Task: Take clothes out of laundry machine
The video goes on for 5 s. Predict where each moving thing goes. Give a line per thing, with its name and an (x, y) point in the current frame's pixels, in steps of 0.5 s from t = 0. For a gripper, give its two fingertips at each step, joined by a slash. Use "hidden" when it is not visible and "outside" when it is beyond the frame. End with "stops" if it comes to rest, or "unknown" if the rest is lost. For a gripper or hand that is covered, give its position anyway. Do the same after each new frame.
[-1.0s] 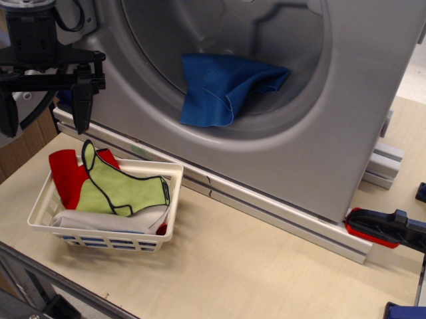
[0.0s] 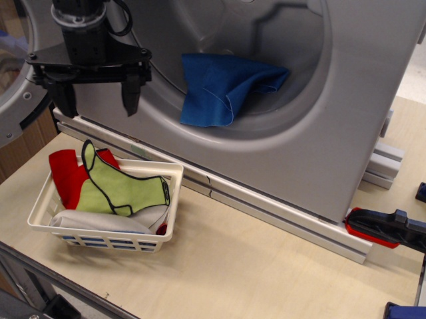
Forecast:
blue cloth: (224, 85) (224, 85) (226, 86) (229, 87) (231, 88) (226, 99) (191, 121) (125, 164) (122, 223) (112, 215) (112, 216)
black robot gripper: (70, 116)/(131, 114) (114, 92)/(169, 89) (142, 87)/(192, 84) (166, 86)/(210, 84) (190, 85)/(228, 83) (194, 91)/(214, 91) (172, 102)/(182, 103) (119, 132)/(133, 133) (111, 208)/(124, 209) (98, 202)/(111, 204) (91, 218)/(106, 218)

